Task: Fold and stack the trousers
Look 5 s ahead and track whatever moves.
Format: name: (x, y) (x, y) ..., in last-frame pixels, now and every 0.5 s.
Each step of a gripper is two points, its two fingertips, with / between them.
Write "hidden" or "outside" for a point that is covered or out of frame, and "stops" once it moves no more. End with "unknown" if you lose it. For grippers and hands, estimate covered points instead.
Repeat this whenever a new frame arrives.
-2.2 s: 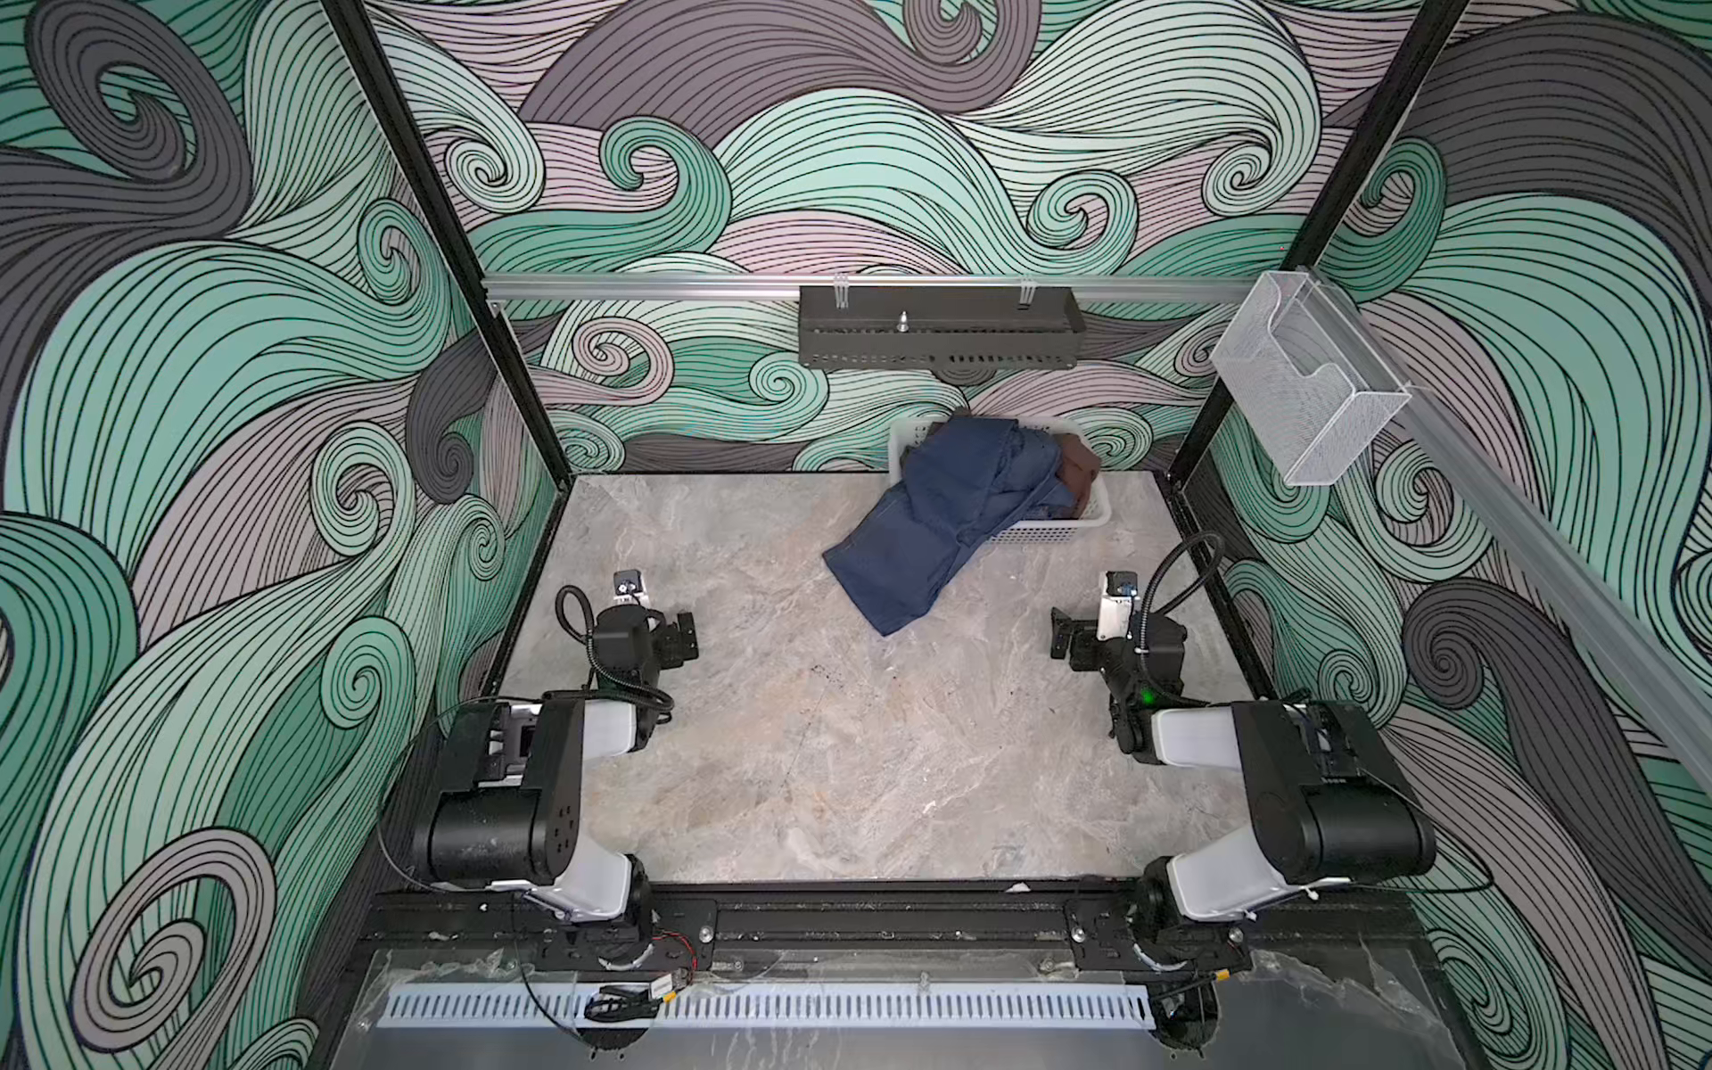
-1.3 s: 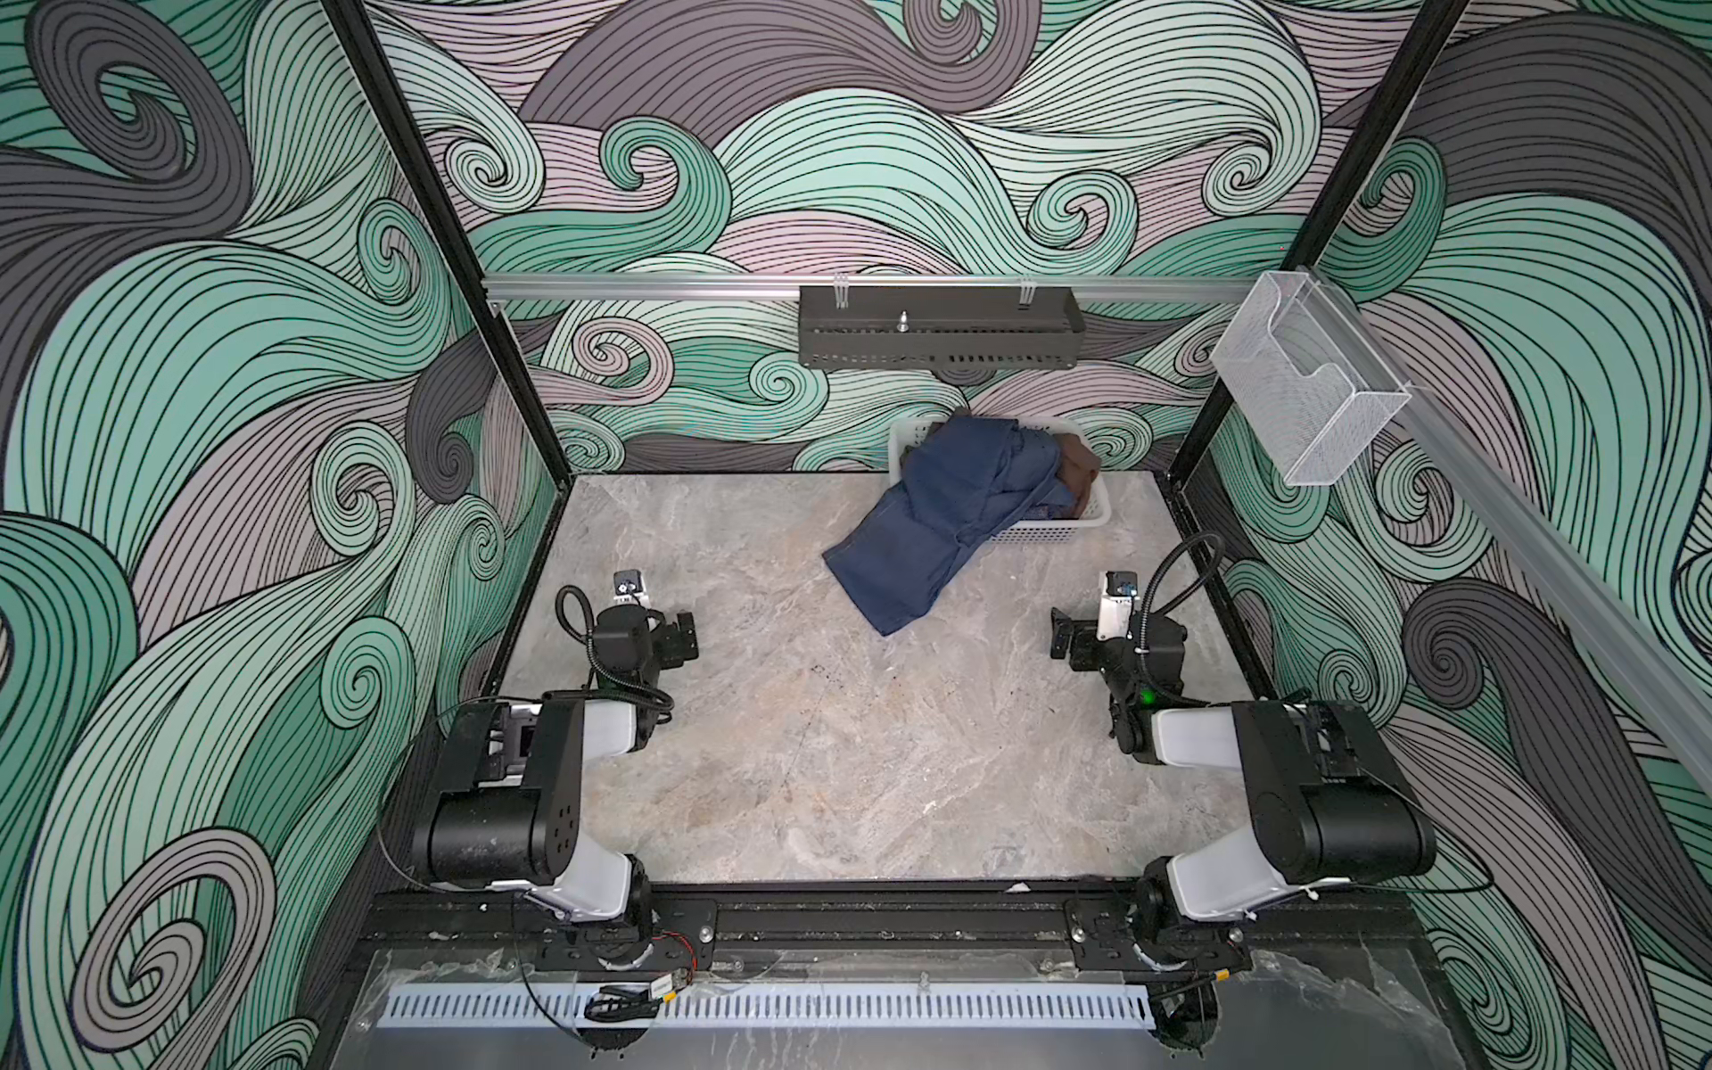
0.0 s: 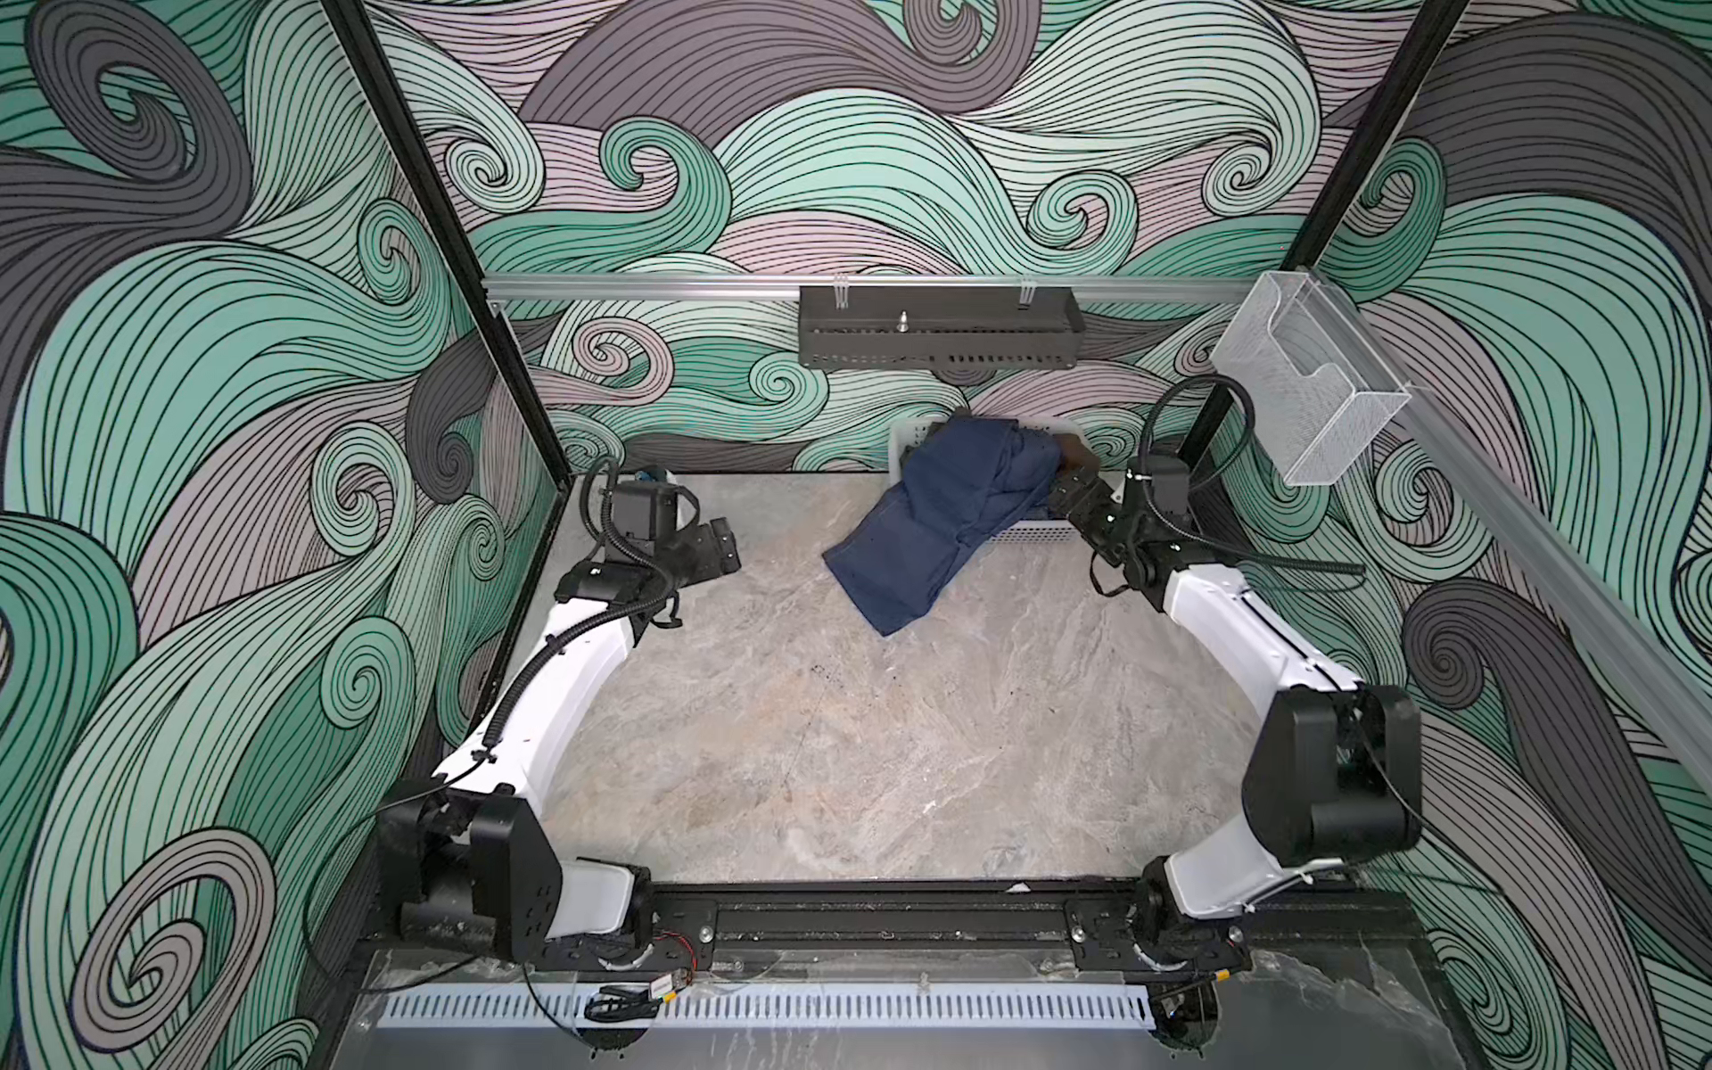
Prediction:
navy blue trousers: (947, 511) (947, 511) (941, 512) (931, 514) (949, 470) (934, 476) (927, 625) (926, 744) (926, 744) (926, 743) (911, 735)
left gripper: (725, 522)/(738, 564) (755, 522)/(766, 567) (766, 526)/(774, 571) (762, 524)/(770, 570) (737, 539)/(741, 591) (707, 570)/(706, 628) (710, 639)/(698, 696) (724, 711)/(707, 761) (748, 760)/(738, 796) (775, 765)/(775, 798) (741, 754)/(740, 770)
right gripper: (1067, 476)/(1054, 511) (1040, 446)/(1031, 483) (1025, 455)/(1020, 485) (1009, 473)/(1009, 490) (1012, 421)/(1010, 437) (993, 434)/(990, 450) (1022, 557)/(1014, 586) (1059, 678)/(1046, 716) (1076, 738)/(1063, 773) (1066, 736)/(1053, 773) (1062, 733)/(1052, 767)

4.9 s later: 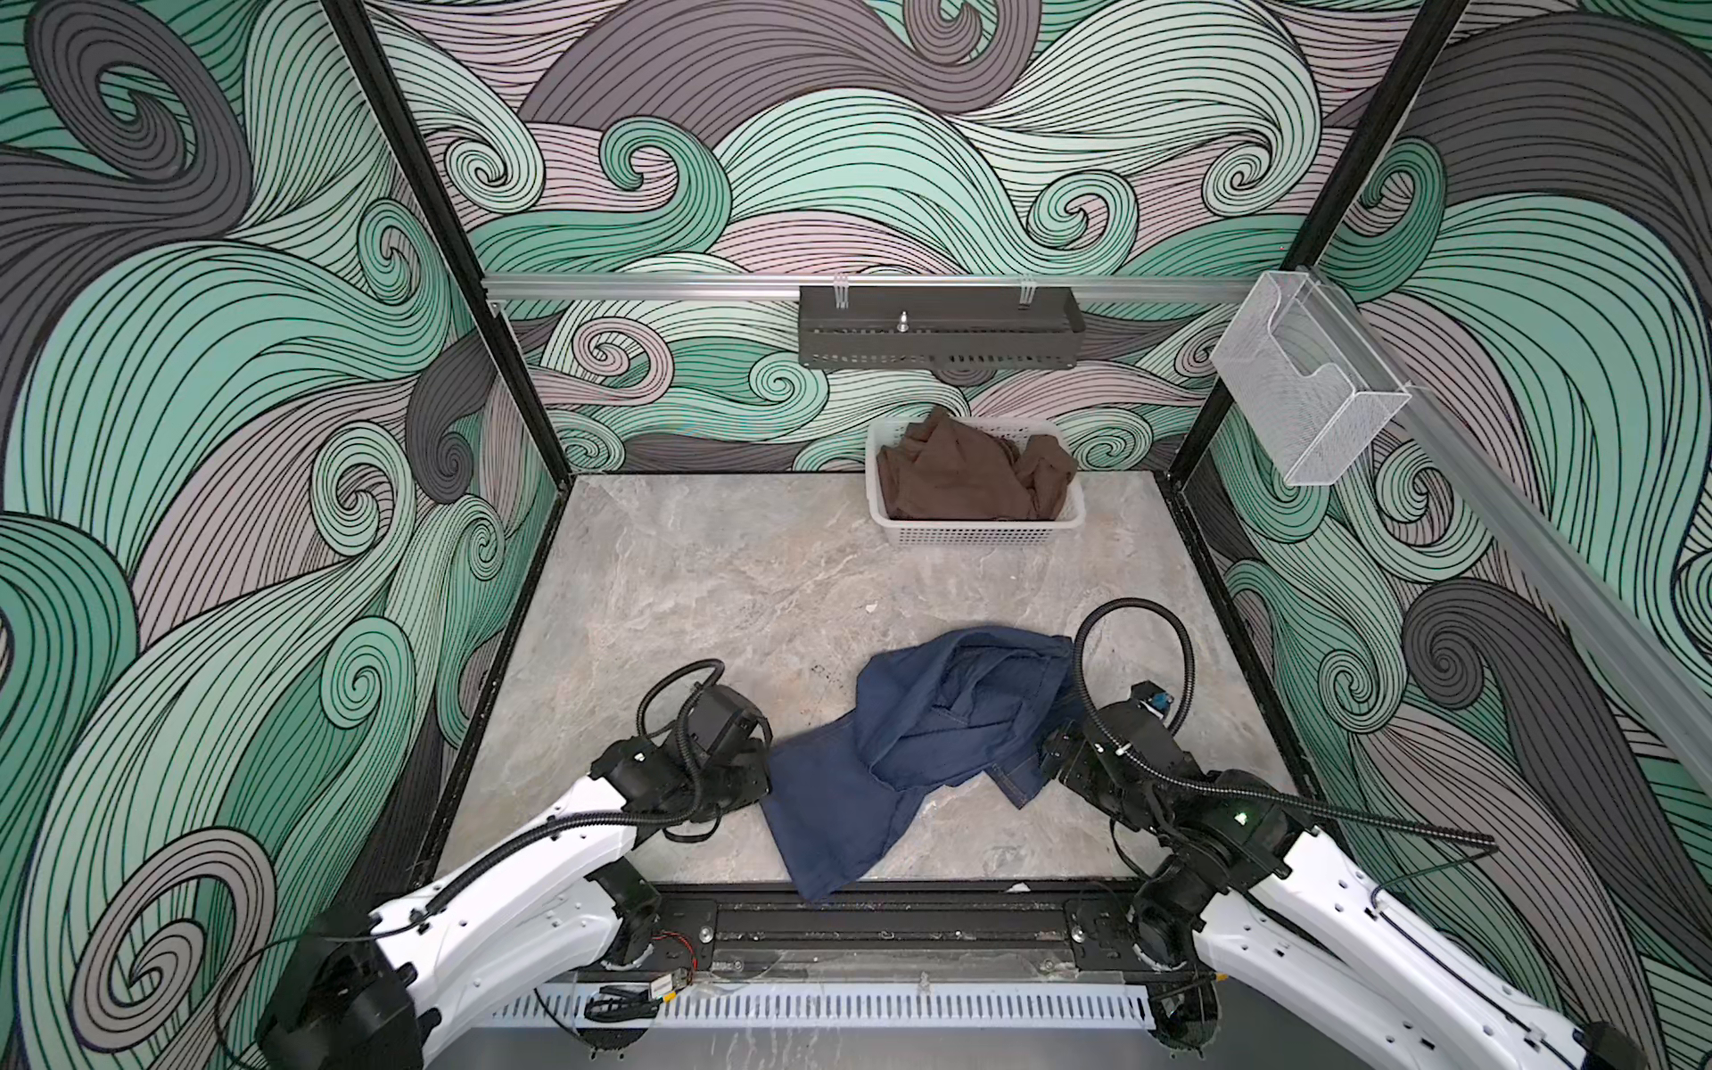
navy blue trousers: (926, 741) (851, 712) (845, 717) (843, 720) (843, 720) (840, 712) (828, 704) (811, 718) (811, 714) (835, 698) (875, 637)
left gripper: (760, 773)/(760, 789) (666, 677)/(663, 693) (767, 640)/(767, 687) (939, 595)/(929, 639) (999, 626)/(984, 659) (911, 588)/(904, 604) (714, 523)/(716, 538) (602, 598)/(606, 612) (579, 621)/(582, 635) (575, 599)/(578, 613) (540, 538)/(538, 551)
right gripper: (1062, 736)/(1051, 770) (1062, 725)/(1054, 752) (1068, 705)/(1053, 739) (1082, 686)/(1060, 719) (1089, 682)/(1062, 714) (1088, 687)/(1062, 719) (1074, 699)/(1052, 732) (1042, 703)/(1027, 731) (1031, 681)/(1027, 697) (1059, 637)/(1057, 653) (1134, 580)/(1134, 597)

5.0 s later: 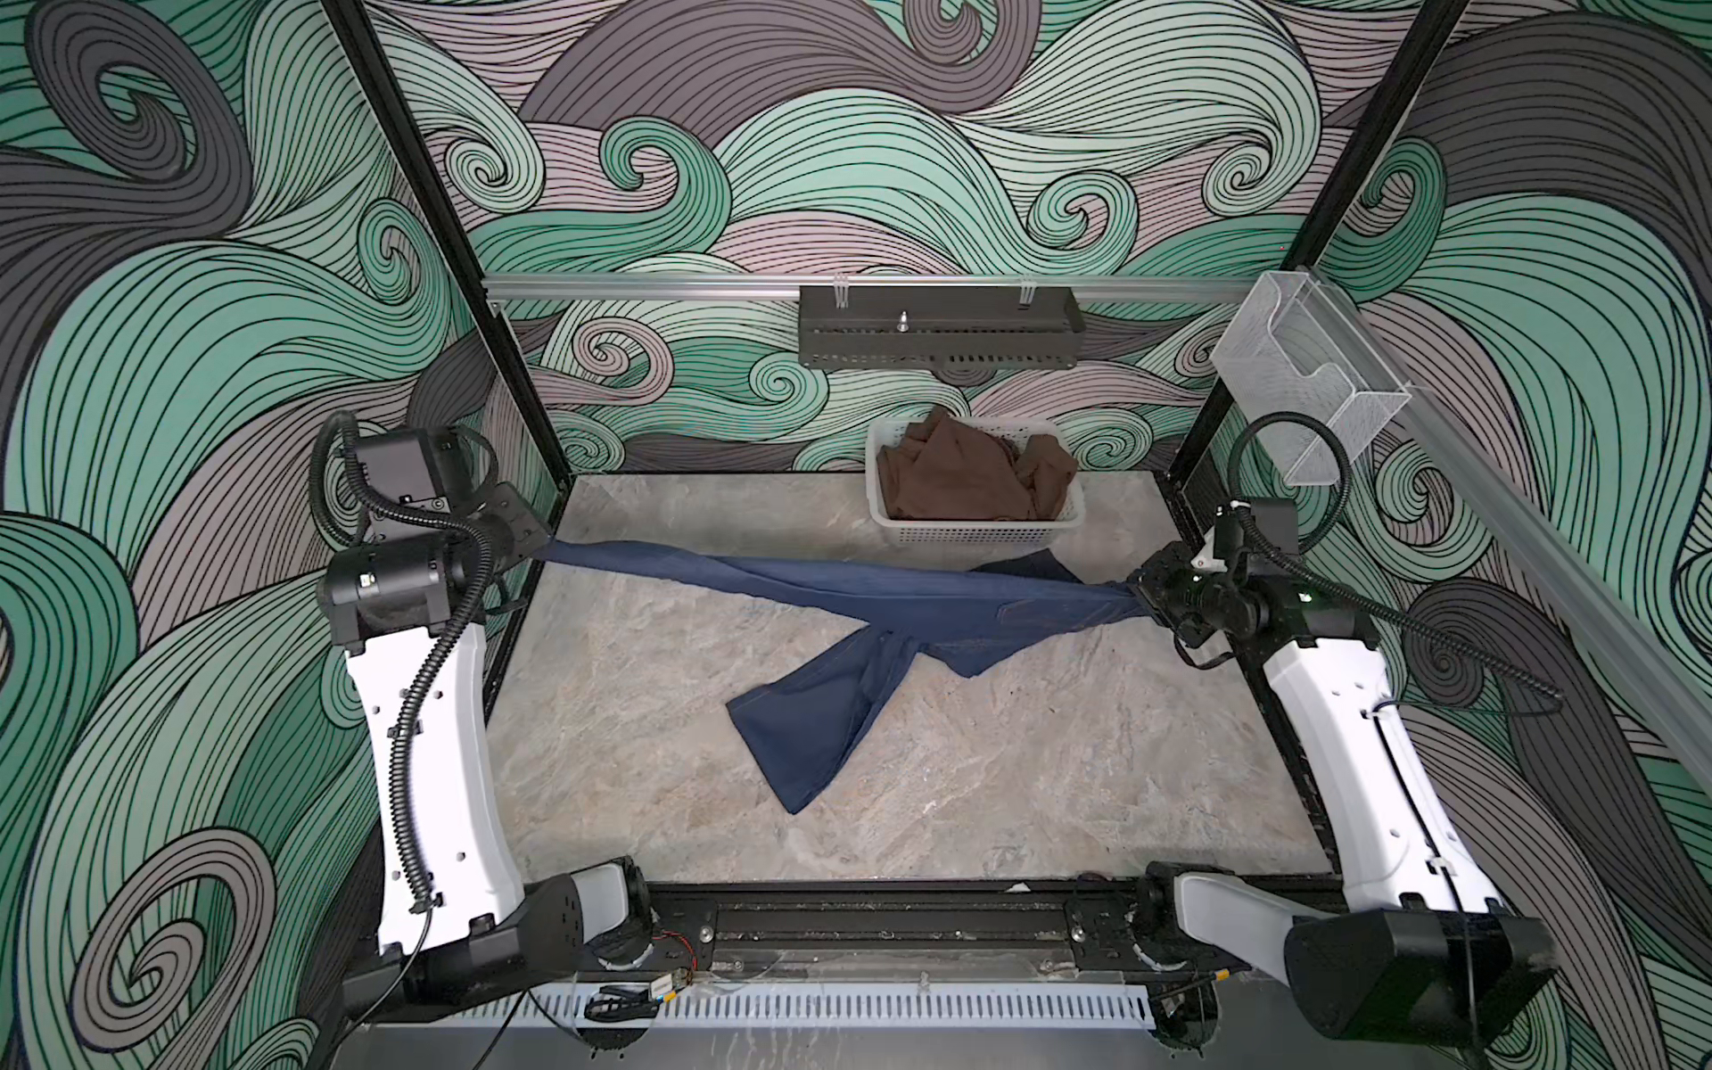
navy blue trousers: (875, 637) (888, 588) (906, 588) (937, 648) (929, 700) (915, 720) stops
left gripper: (540, 538)/(538, 551) (540, 479)/(535, 492) (534, 537)/(531, 550) (554, 658)/(551, 671) (569, 704)/(558, 731) (581, 688)/(551, 750) (600, 675)/(563, 743) (609, 663)/(566, 717) (618, 664)/(575, 707) (621, 675)/(586, 707) (598, 674)/(585, 687)
right gripper: (1134, 580)/(1134, 597) (1129, 503)/(1129, 519) (1158, 525)/(1158, 541) (1147, 669)/(1144, 685) (1138, 743)/(1134, 760) (1144, 742)/(1137, 764) (1129, 722)/(1117, 752) (1089, 688)/(1072, 719) (1064, 676)/(1048, 706) stops

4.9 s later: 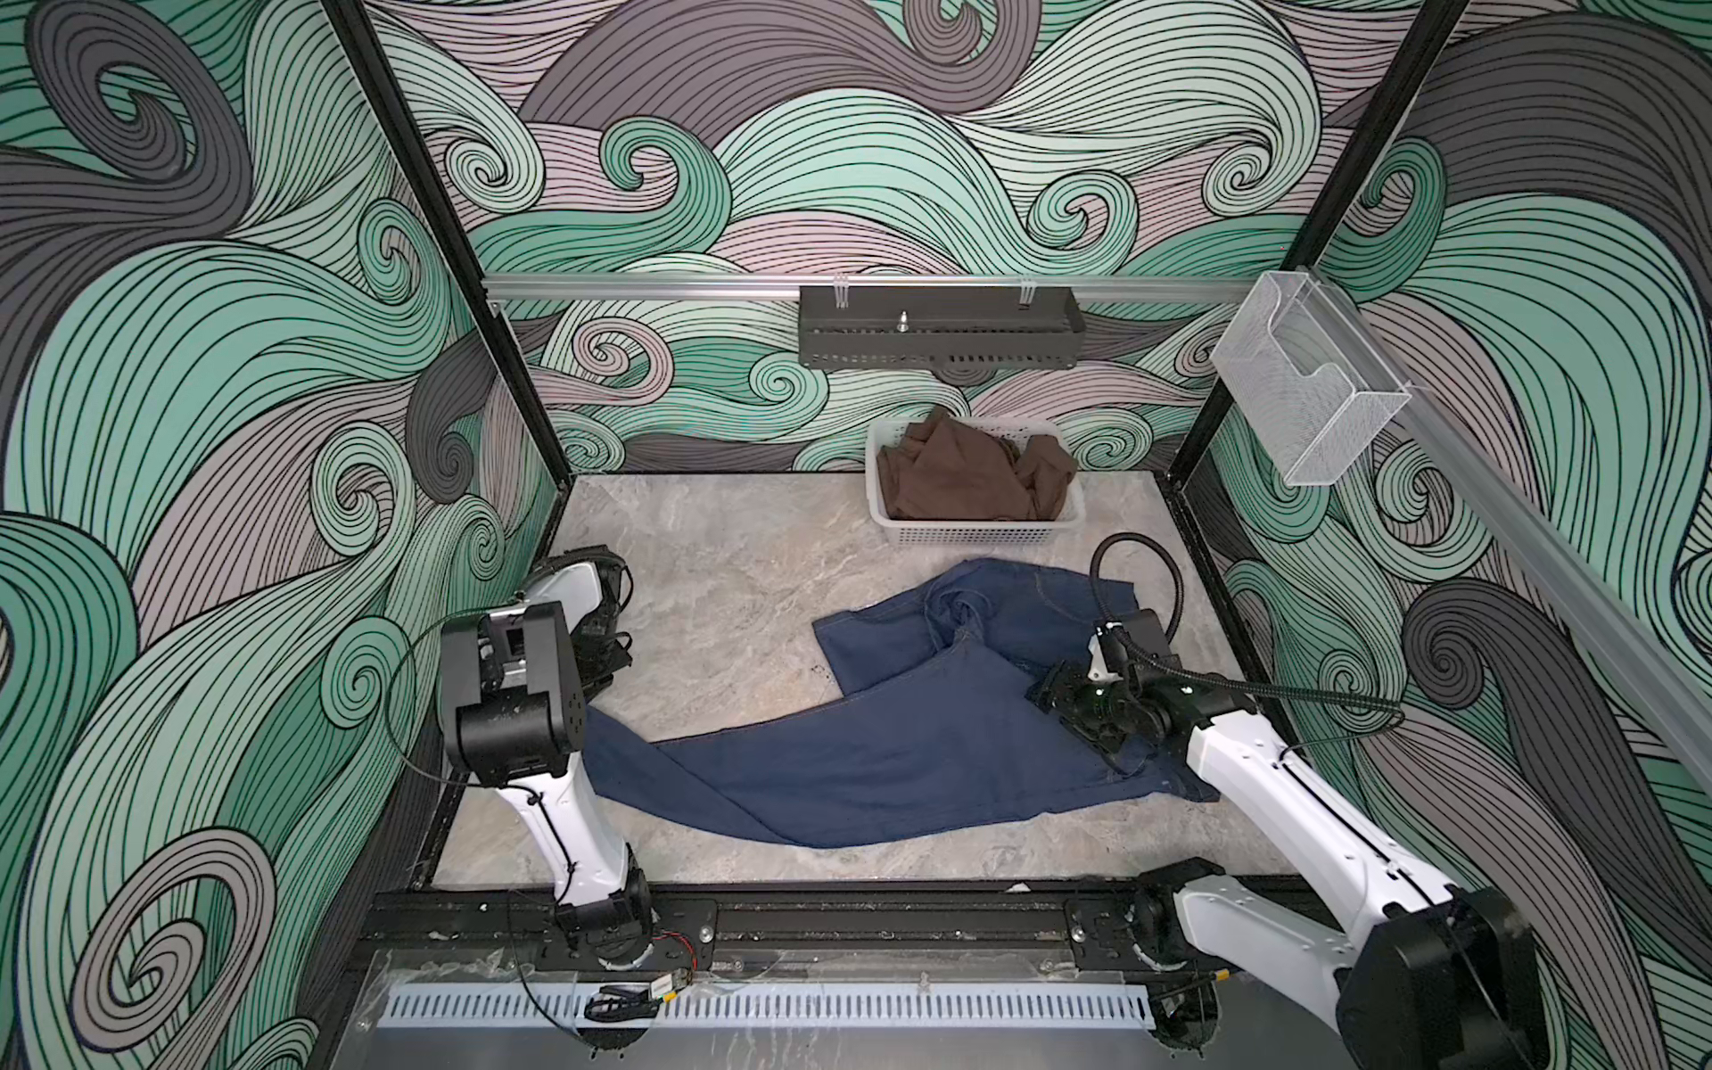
navy blue trousers: (920, 720) (936, 709) (908, 715) (896, 717) (896, 717) (896, 717) (896, 716) (892, 709) stops
left gripper: (602, 687)/(589, 701) (581, 621)/(572, 634) (561, 653)/(550, 687) (653, 609)/(616, 653) (778, 578)/(731, 620) (827, 605)/(804, 643) (827, 594)/(819, 608) (810, 539)/(801, 552) (796, 520)/(782, 535) (774, 530)/(751, 560) (696, 526)/(700, 569)
right gripper: (1049, 679)/(1038, 704) (1065, 679)/(1054, 704) (1088, 697)/(1073, 726) (1100, 670)/(1084, 704) (1097, 635)/(1090, 673) (1078, 638)/(1100, 683) (1086, 658)/(1115, 703) (1097, 671)/(1127, 718) (1098, 676)/(1130, 724) (1083, 655)/(1104, 697) (975, 622)/(982, 662)

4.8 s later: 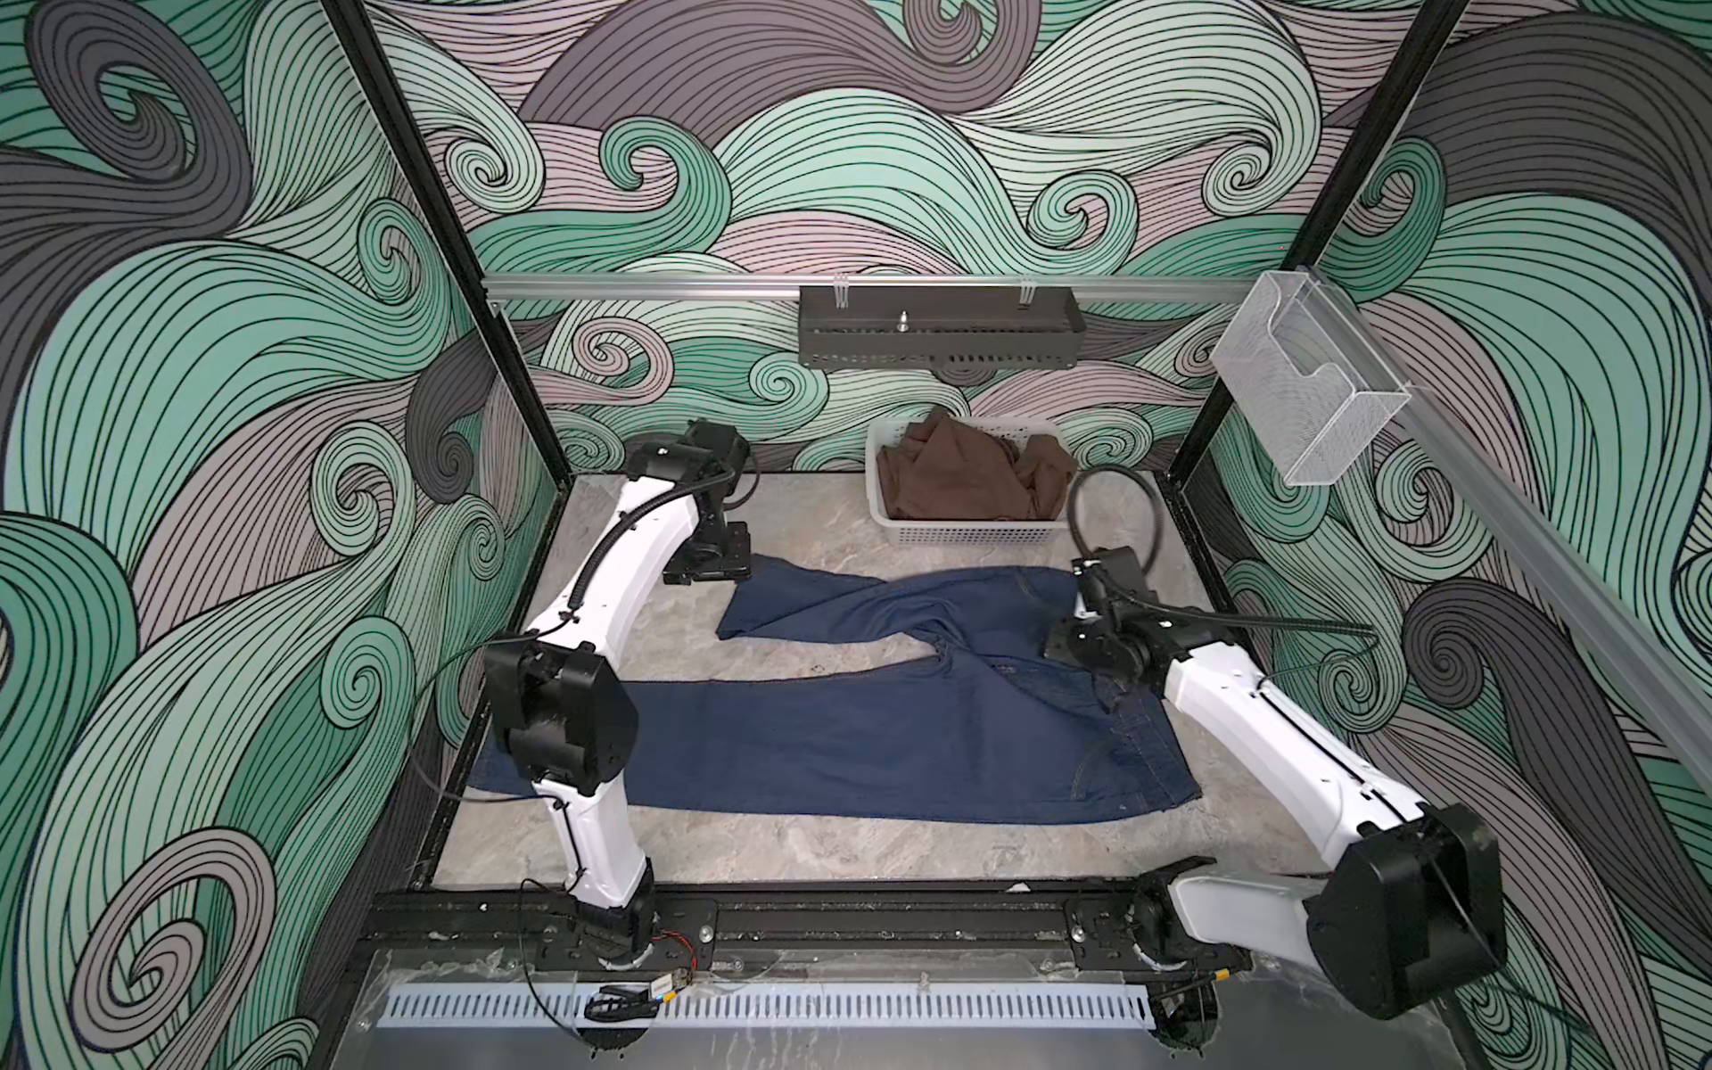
left gripper: (746, 538)/(738, 578) (621, 508)/(643, 555) (610, 514)/(634, 562) (610, 514)/(634, 562) (615, 519)/(639, 567) (641, 535)/(660, 580) (702, 553)/(718, 594) (779, 582)/(794, 626) (850, 607)/(861, 658) (869, 643)/(873, 690) (881, 680)/(878, 725)
right gripper: (1054, 626)/(1059, 663) (856, 616)/(866, 661) (754, 634)/(762, 671) (748, 624)/(752, 645) (810, 564)/(815, 578) (918, 607)/(925, 622) (977, 713)/(984, 730) (990, 761)/(996, 781) (986, 763)/(991, 784) (994, 752)/(997, 776) (1004, 740)/(1005, 766)

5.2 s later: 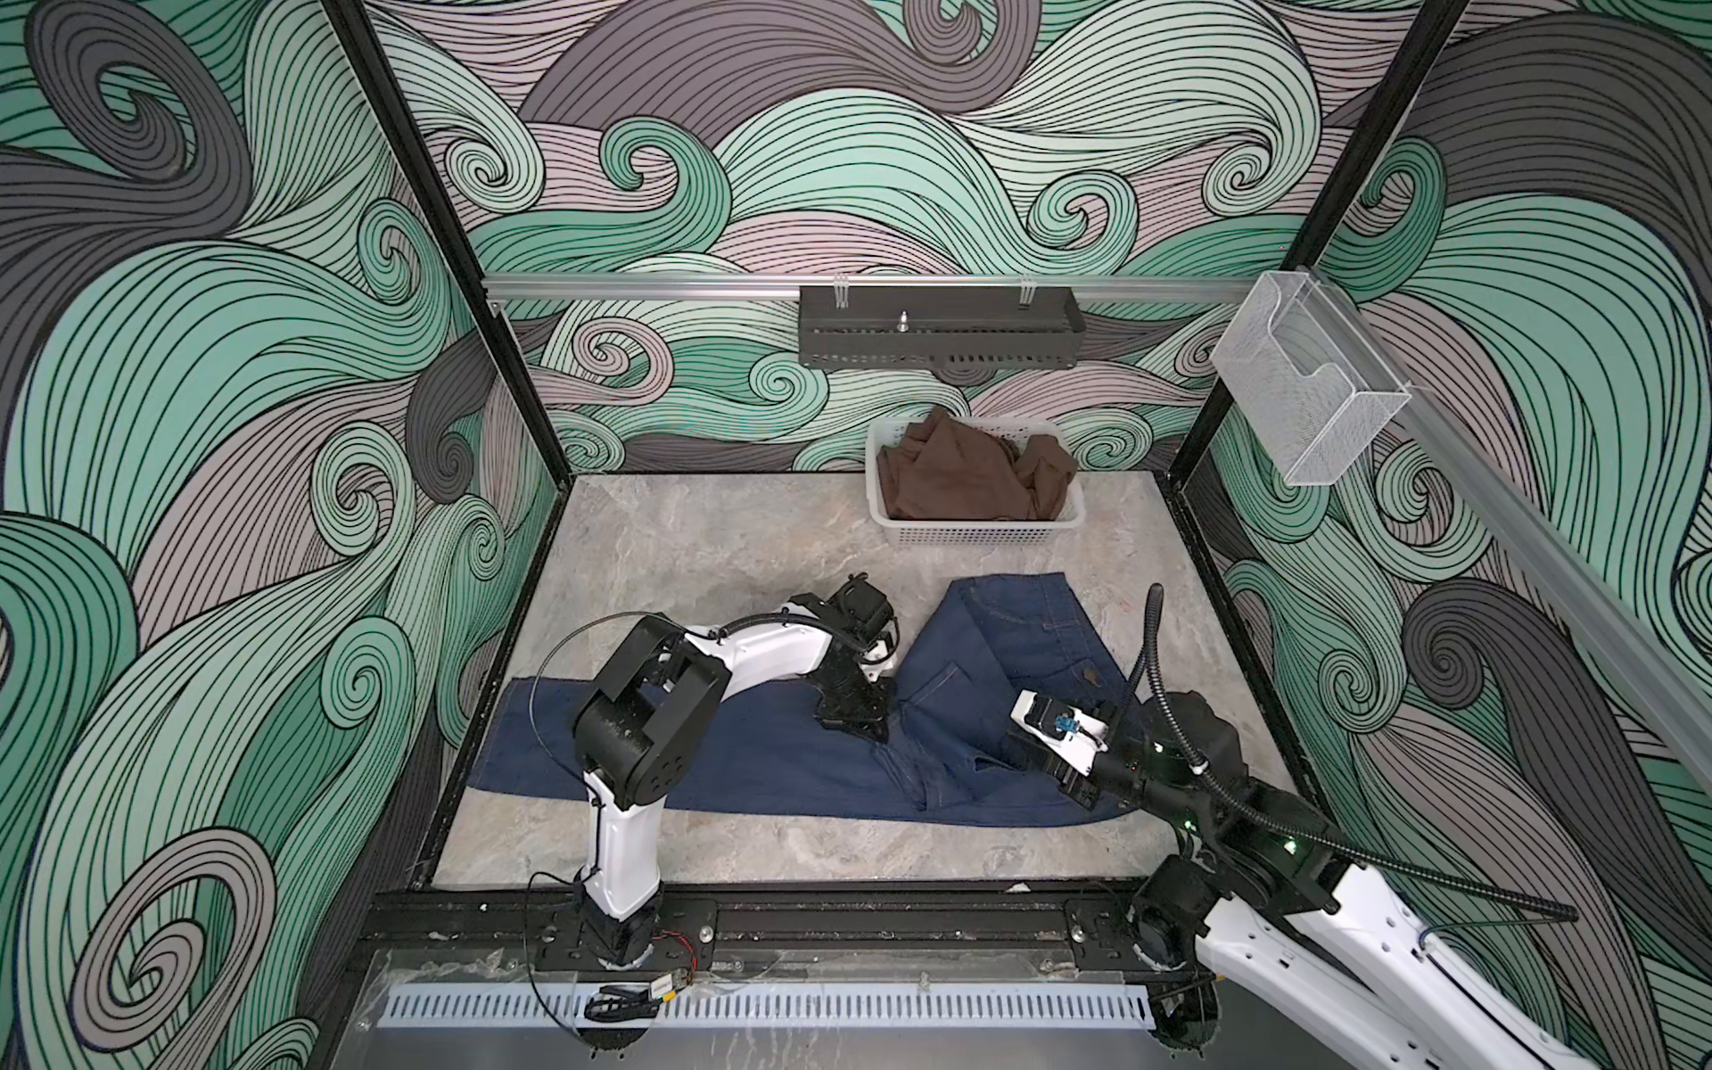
navy blue trousers: (902, 725) (902, 725) (902, 725) (902, 725) (902, 725) (897, 720) (886, 706) stops
left gripper: (885, 695)/(880, 738) (891, 685)/(884, 722) (890, 685)/(882, 720) (891, 679)/(881, 715) (893, 682)/(882, 711) (845, 660)/(839, 676) (738, 564)/(737, 580) (631, 468)/(634, 484) (523, 496)/(521, 510) (548, 512)/(545, 525) (581, 524)/(575, 540)
right gripper: (1009, 736)/(1009, 762) (1033, 711)/(1024, 740) (1031, 700)/(1023, 729) (1030, 697)/(1022, 727) (1030, 694)/(1022, 724) (1030, 683)/(1027, 712) (1031, 658)/(1039, 685) (1033, 634)/(1051, 658) (1061, 634)/(1082, 660) (1082, 639)/(1104, 668) (1102, 631)/(1129, 661)

